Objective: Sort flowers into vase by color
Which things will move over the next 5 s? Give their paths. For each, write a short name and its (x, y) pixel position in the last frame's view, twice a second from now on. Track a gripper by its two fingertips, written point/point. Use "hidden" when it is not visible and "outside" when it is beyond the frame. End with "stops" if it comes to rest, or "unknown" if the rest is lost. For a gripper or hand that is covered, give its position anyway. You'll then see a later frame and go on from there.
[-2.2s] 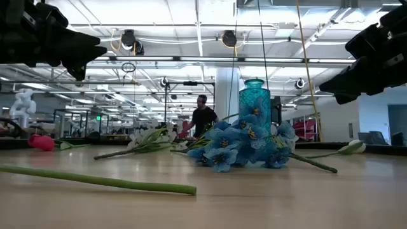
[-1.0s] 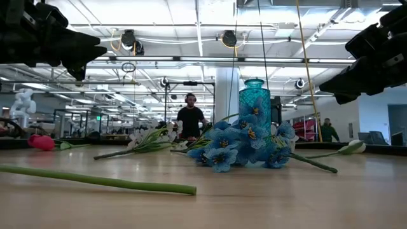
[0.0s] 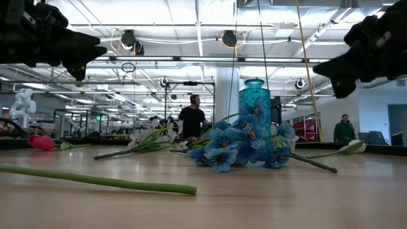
white flower bunch: (290, 145) (290, 145) (290, 145) (290, 145) (290, 145) (290, 145) (290, 145) (290, 146) (280, 120) (271, 58) (268, 19)
robot's right gripper: (313, 69)/(313, 69) (292, 13)/(292, 13) (278, 30)/(278, 30) (267, 85)/(271, 87) (259, 102)/(276, 109) (256, 101)/(279, 109) (255, 126)/(280, 132) (259, 158)/(285, 161) (261, 131)/(263, 131) (269, 46)/(269, 47) outside

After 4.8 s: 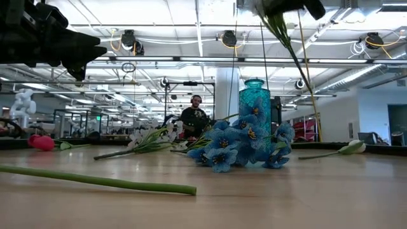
white flower bunch: (279, 27) (252, 8) (252, 19) (258, 32) (258, 37) (255, 38) (253, 37) stops
teal glass vase: (255, 123) (255, 123) (255, 123) (261, 123) (265, 123) stops
robot's left gripper: (106, 52)/(99, 44) (106, 52)/(99, 44) (106, 52)/(99, 44) (106, 52)/(99, 44) (106, 52)/(99, 44) (106, 52)/(99, 44) (106, 52)/(99, 44) (106, 52)/(99, 44) (109, 43)/(107, 33) (122, 51)/(120, 48) (90, 100)/(77, 100)
robot's right gripper: (265, 15)/(265, 16) outside outside (252, 20)/(252, 20) (251, 21)/(252, 35) (274, 13)/(274, 30) (328, 51)/(338, 60) (359, 84)/(362, 85) (347, 86)/(348, 87) (342, 85)/(343, 85) (333, 79)/(334, 79)

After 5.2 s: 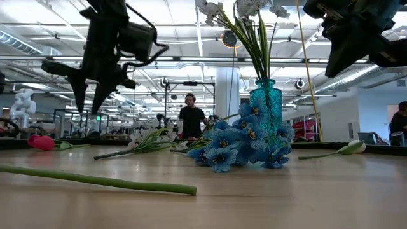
red rose: (56, 144) (56, 144) (69, 139) (83, 135) (103, 107) (126, 49) (114, 15) hidden hidden hidden hidden
robot's left gripper: (92, 112)/(79, 111) (82, 133)/(69, 132) (72, 145)/(59, 144) (68, 148)/(67, 148) (96, 123)/(96, 123) (125, 51)/(125, 51) outside outside outside outside outside
robot's right gripper: (328, 75)/(328, 76) (323, 72)/(324, 72) (318, 72)/(319, 72) (327, 78)/(327, 79) (345, 113)/(345, 113) (322, 109)/(322, 109) (324, 123)/(324, 123) (323, 119)/(323, 119) (321, 118)/(321, 118) (319, 119)/(319, 119) (318, 120)/(318, 120)

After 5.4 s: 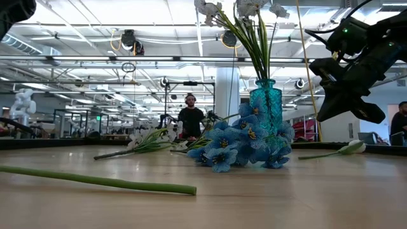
white tulip: (342, 151) (342, 151) (342, 151) (342, 151) (342, 151) (342, 151) (342, 151) (342, 151) (342, 151) (335, 148) (328, 145)
robot's left gripper: outside outside outside outside outside (20, 49)/(12, 43) (69, 50)/(68, 45) (93, 31)/(94, 27) (99, 60)/(102, 59) (94, 70)/(93, 71) (92, 72)/(91, 72)
robot's right gripper: (317, 121)/(318, 121) (318, 121)/(318, 121) (318, 121)/(318, 121) (318, 119)/(318, 119) (314, 114)/(314, 114) (314, 116)/(314, 116) (305, 121)/(305, 121) (288, 108)/(288, 108) (314, 121)/(318, 120) (341, 137)/(362, 134) (334, 159)/(339, 159)

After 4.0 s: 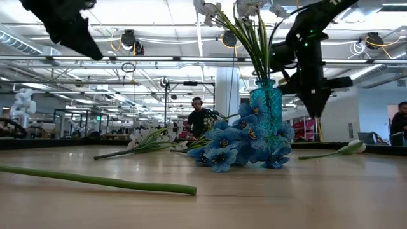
white tulip: (342, 151) (335, 148) (328, 145) (318, 128) (301, 89) (285, 50) (275, 29) (273, 36) (272, 43) (269, 51) (268, 52)
robot's left gripper: (99, 60)/(102, 59) (94, 70)/(93, 71) (92, 72)/(91, 72) (100, 67)/(100, 66) (105, 63)/(105, 62) stops
robot's right gripper: (314, 121)/(318, 120) (341, 137)/(362, 134) (334, 159)/(339, 159) (287, 116)/(288, 117) (264, 21)/(264, 21) outside outside (266, 15)/(266, 15) (259, 32)/(259, 32) (259, 47)/(259, 48) (263, 33)/(261, 42)

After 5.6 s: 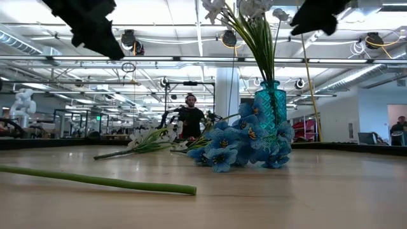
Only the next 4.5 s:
white flower bunch: (148, 141) (148, 141) (148, 141) (152, 129) (162, 98) (172, 67) (167, 24) (185, 15) (217, 14) (235, 18)
robot's left gripper: (120, 59)/(123, 58) (139, 99)/(144, 96) (154, 112)/(162, 110) (138, 133)/(148, 133) (135, 156)/(143, 156) (169, 75)/(169, 75) (176, 22)/(176, 21) (191, 15)/(191, 15) (220, 3)/(220, 2) (236, 7)/(236, 6)
robot's right gripper: (288, 26)/(290, 35) (334, 61)/(341, 64) (351, 76)/(357, 78) (365, 90)/(371, 92) (364, 88)/(369, 90) (362, 88)/(367, 90) (357, 87)/(361, 89) (344, 83)/(349, 85) stops

